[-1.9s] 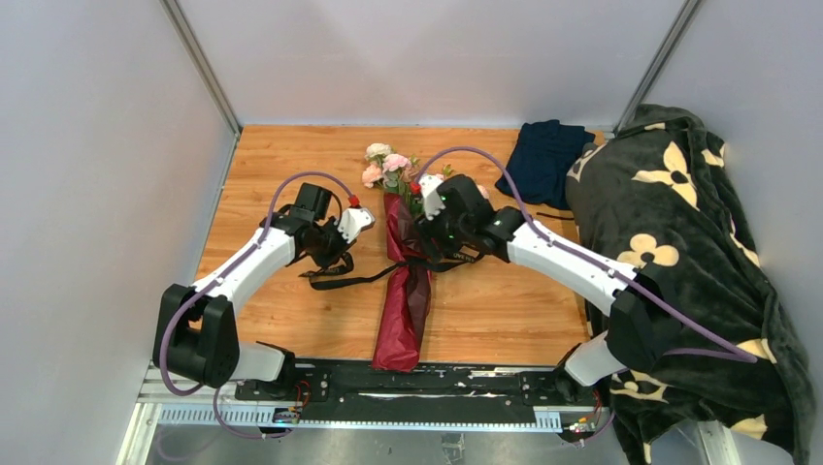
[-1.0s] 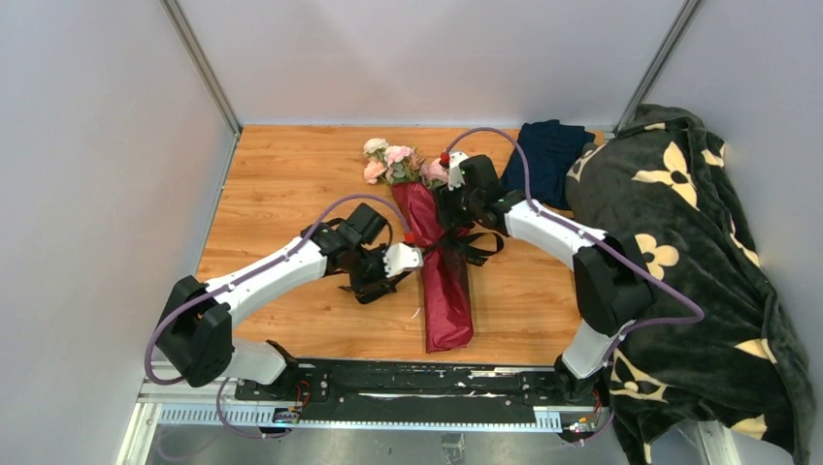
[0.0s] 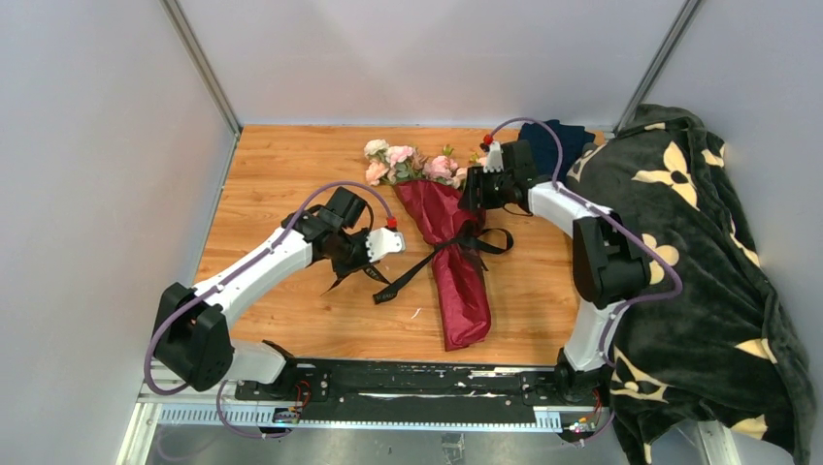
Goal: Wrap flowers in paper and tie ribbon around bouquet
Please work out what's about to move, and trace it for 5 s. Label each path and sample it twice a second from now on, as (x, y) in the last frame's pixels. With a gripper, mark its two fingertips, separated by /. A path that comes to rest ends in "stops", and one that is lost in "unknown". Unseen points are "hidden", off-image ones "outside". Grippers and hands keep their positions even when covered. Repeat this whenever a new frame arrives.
flower bouquet in red paper: (441, 231) (441, 231) (441, 231) (440, 231) (440, 231) (420, 224) (410, 225) (409, 235) stops
black ribbon: (427, 259) (414, 261) (405, 261) (403, 255) (401, 250) (384, 244) (371, 246) (365, 251) (378, 262) (397, 274) (394, 273)
robot's left gripper: (358, 270)/(358, 270) (347, 260)/(347, 260) (351, 222)/(366, 252) (401, 260)/(409, 290) (379, 247)/(379, 247) (316, 227)/(316, 227) (307, 239)/(307, 239) (298, 232)/(298, 232) (370, 268)/(370, 268) (384, 250)/(384, 250) (393, 254)/(393, 254)
robot's right gripper: (460, 204)/(474, 203) (486, 246)/(500, 234) (490, 266)/(499, 243) (486, 249)/(486, 249) (495, 237)/(495, 237) (496, 246)/(496, 246) (492, 255)/(492, 255) (488, 265)/(488, 265) (460, 260)/(467, 236) (391, 272)/(397, 242) (378, 272)/(390, 244)

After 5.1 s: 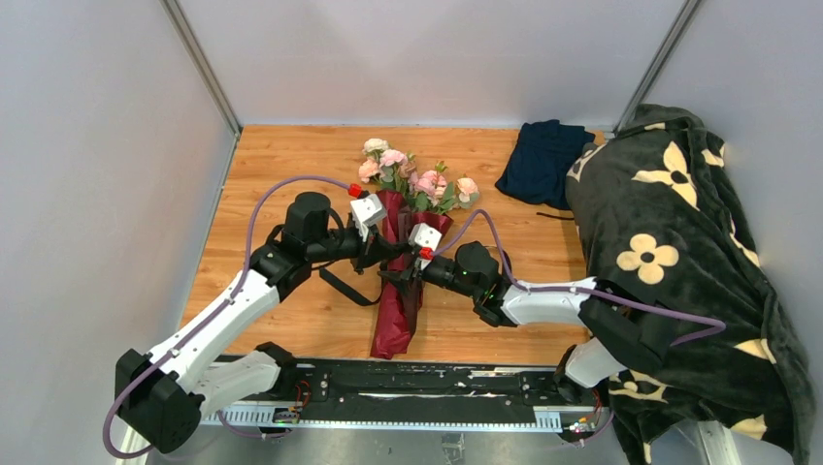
black ribbon: (393, 272) (393, 272) (393, 273) (393, 274) (406, 272) (419, 270) (416, 268) (405, 264) (396, 260) (391, 269) (388, 268)
robot's left gripper: (397, 252)/(397, 252) (398, 241)/(406, 256) (390, 261)/(388, 289) (401, 263)/(402, 269) (402, 260)/(402, 260) (405, 257)/(405, 257) (406, 260)/(406, 260) (402, 267)/(402, 267) (399, 266)/(399, 266) (399, 253)/(399, 253) (392, 238)/(401, 264)
robot's right gripper: (377, 271)/(388, 247) (386, 259)/(386, 259) (385, 280)/(385, 280) (384, 276)/(384, 276) (431, 246)/(442, 226) (505, 271)/(528, 275) (509, 264)/(509, 264) (357, 186)/(357, 186) (400, 213)/(415, 196) (390, 276)/(403, 252) (385, 245)/(385, 245)

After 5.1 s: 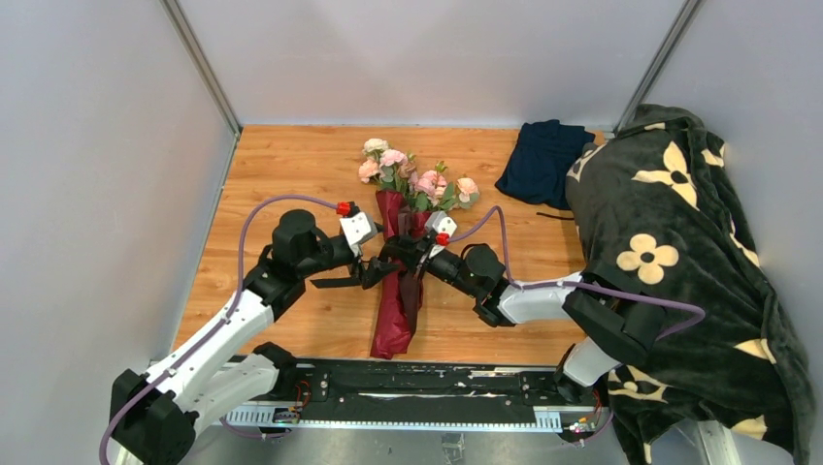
black ribbon: (387, 267) (381, 266) (381, 266) (382, 271) (384, 278) (395, 283) stops
robot's left gripper: (385, 229)/(400, 264) (320, 258)/(324, 289) (322, 244)/(325, 263) (325, 257)/(325, 257) (426, 302)/(426, 302) (449, 296)/(444, 318) (373, 240)/(382, 265) (390, 247)/(393, 258) (390, 248)/(392, 254) (374, 256)/(374, 256) (365, 259)/(365, 259)
robot's right gripper: (386, 244)/(386, 244) (386, 249)/(386, 249) (385, 250)/(385, 250) (384, 246)/(384, 246) (390, 245)/(390, 245) (393, 254)/(393, 254) (386, 264)/(386, 264) (383, 266)/(383, 266) (381, 270)/(381, 270) (404, 249)/(404, 243) (401, 262)/(402, 256)

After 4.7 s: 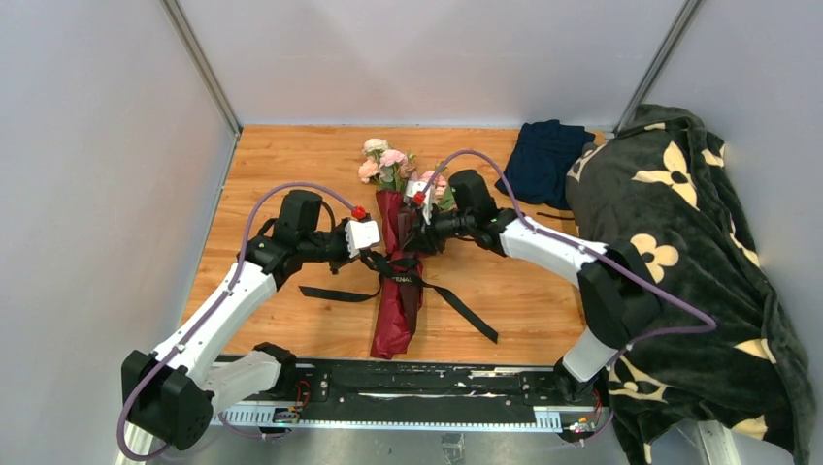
robot's left gripper: (370, 254)/(370, 254) (363, 258)/(363, 258) (350, 264)/(350, 265) (368, 256)/(365, 279) (391, 259)/(391, 273) (390, 263)/(390, 263) (391, 252)/(391, 252) (394, 257)/(394, 257) (398, 267)/(398, 267) stops
robot's right gripper: (403, 248)/(404, 243) (401, 263)/(401, 257) (400, 262)/(400, 262) (397, 260)/(397, 260) (397, 257)/(397, 257) (402, 258)/(402, 258) (404, 262)/(405, 256) (415, 227)/(415, 226) (410, 248)/(410, 248) (402, 262)/(402, 260) (398, 271)/(398, 267)

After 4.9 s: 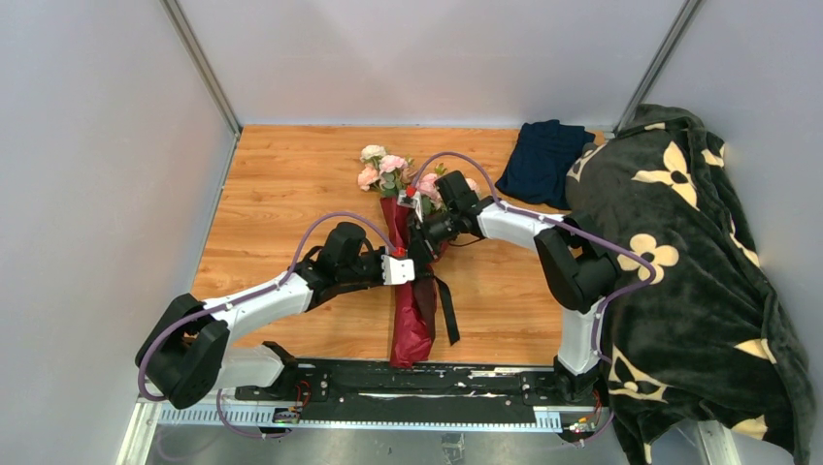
robot's left gripper: (398, 267)/(398, 267) (397, 267)/(397, 267) (396, 265)/(396, 266) (397, 242)/(396, 261) (404, 250)/(402, 261) (406, 260)/(406, 260) (403, 258)/(403, 258) (401, 272)/(401, 272) (393, 255)/(388, 279) (383, 282)/(374, 309) (387, 278)/(388, 307)
robot's right gripper: (400, 269)/(401, 266) (396, 271)/(397, 267) (397, 268)/(397, 268) (401, 267)/(401, 267) (405, 271)/(405, 271) (406, 272)/(406, 272) (410, 269)/(411, 268) (411, 256)/(411, 256) (412, 252)/(412, 252) (411, 248)/(411, 248) (411, 246)/(411, 246)

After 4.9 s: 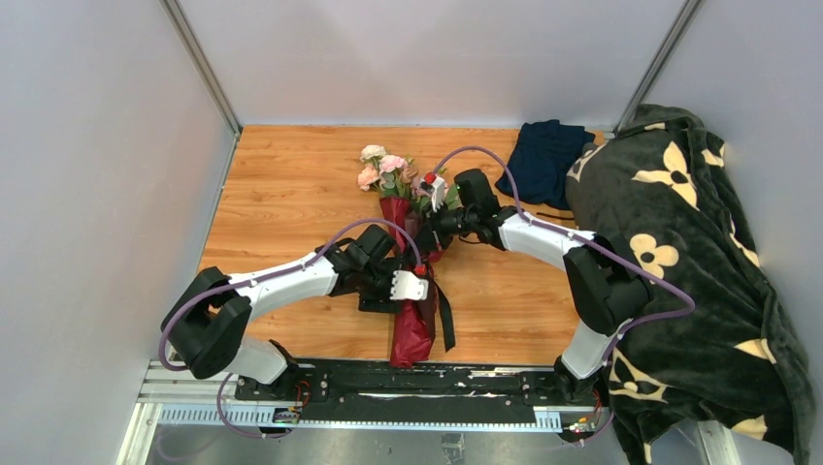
flower bouquet in red paper: (415, 245) (415, 245) (415, 245) (409, 244) (397, 242) (393, 241) (393, 241) (393, 241) (397, 243) (398, 244) (388, 241)
black ribbon: (418, 281) (415, 279) (413, 277) (404, 276) (391, 275) (387, 275) (387, 275) (387, 275) (394, 278) (394, 279) (381, 280)
robot's left gripper: (388, 279)/(384, 307) (385, 284)/(392, 299) (381, 281)/(381, 281) (342, 260)/(342, 260) (314, 258)/(314, 258) (319, 261)/(319, 261) (320, 261)/(320, 261) (319, 260)/(319, 260) (317, 249)/(317, 249) (319, 256)/(319, 256) (310, 249)/(308, 276)
robot's right gripper: (411, 246)/(411, 246) (412, 247)/(412, 247) (430, 242)/(430, 242) (468, 278)/(468, 278) (494, 283)/(494, 283) (433, 268)/(444, 259) (411, 269)/(416, 268) (408, 277)/(408, 277) (435, 296)/(435, 296) (450, 296)/(450, 296) (461, 295)/(473, 294)

